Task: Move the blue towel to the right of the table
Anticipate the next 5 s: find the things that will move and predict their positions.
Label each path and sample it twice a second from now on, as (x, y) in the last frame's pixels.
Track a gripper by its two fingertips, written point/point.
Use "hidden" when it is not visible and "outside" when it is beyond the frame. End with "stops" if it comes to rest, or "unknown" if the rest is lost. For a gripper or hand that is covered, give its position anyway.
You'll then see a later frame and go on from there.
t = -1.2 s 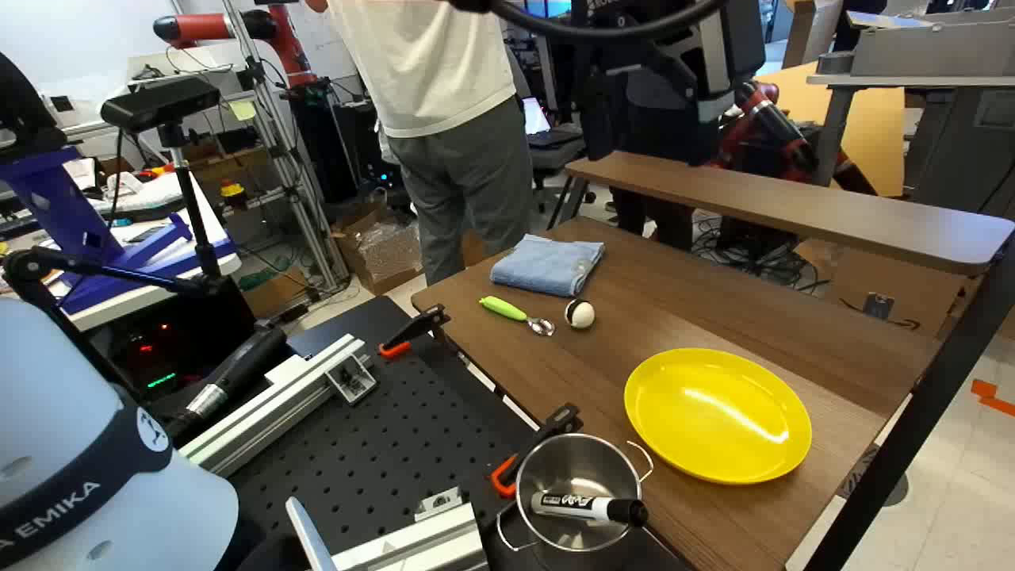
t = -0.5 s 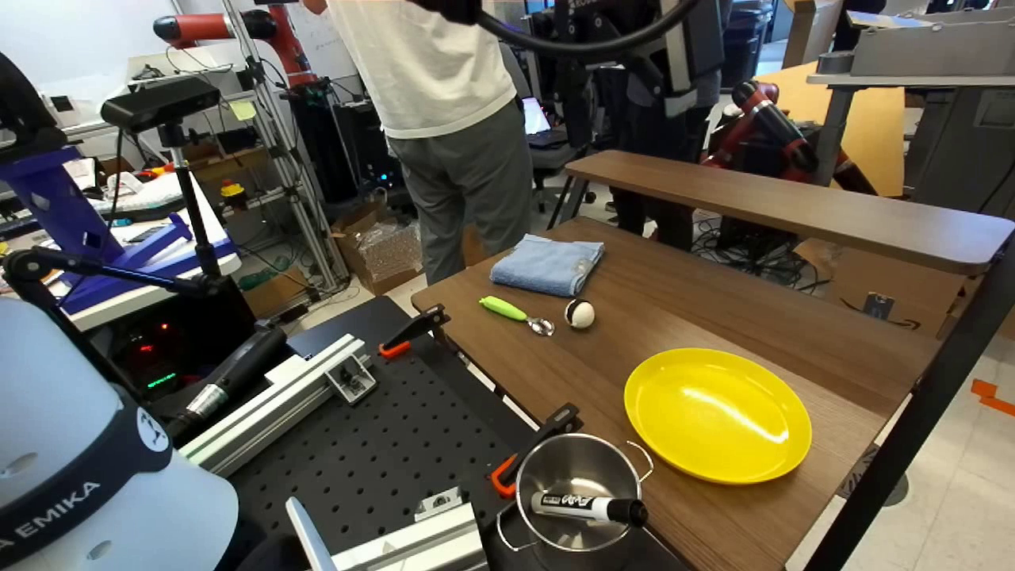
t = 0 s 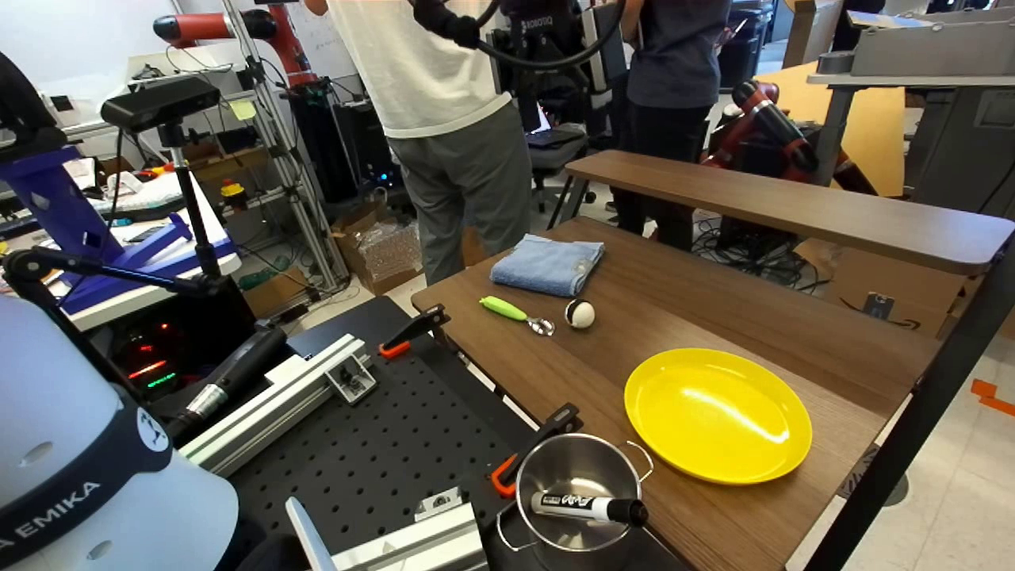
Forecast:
folded blue towel: (547, 265) (547, 265) (547, 265) (547, 265) (547, 265) (547, 265) (548, 265) (553, 264) (564, 264) (584, 268) (612, 279)
gripper: (598, 132)/(538, 131) (593, 158)/(539, 153) (573, 191)/(525, 184) (562, 218)/(520, 210) (554, 240)/(515, 233) (557, 253)/(521, 248) (565, 258)/(529, 253) (572, 260)/(537, 255) (582, 260)/(547, 255) (603, 264)/(566, 260) (633, 275)/(594, 270)

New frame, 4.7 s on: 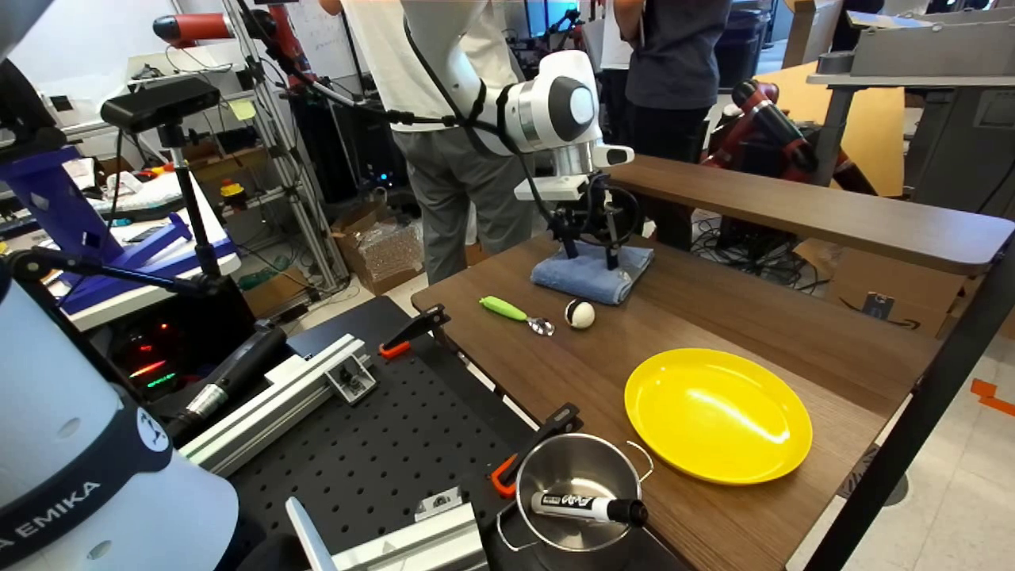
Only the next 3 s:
folded blue towel: (593, 271) (622, 283) (658, 298) (693, 315) (725, 326) stops
yellow plate: (717, 416) (717, 416) (717, 416) (723, 431) (727, 446) stops
gripper: (613, 266)/(576, 262) (642, 284)/(603, 278) (677, 300)/(634, 291) (711, 320)/(665, 305) (746, 343)/(700, 317) (754, 316)/(709, 289) (739, 278)/(694, 253)

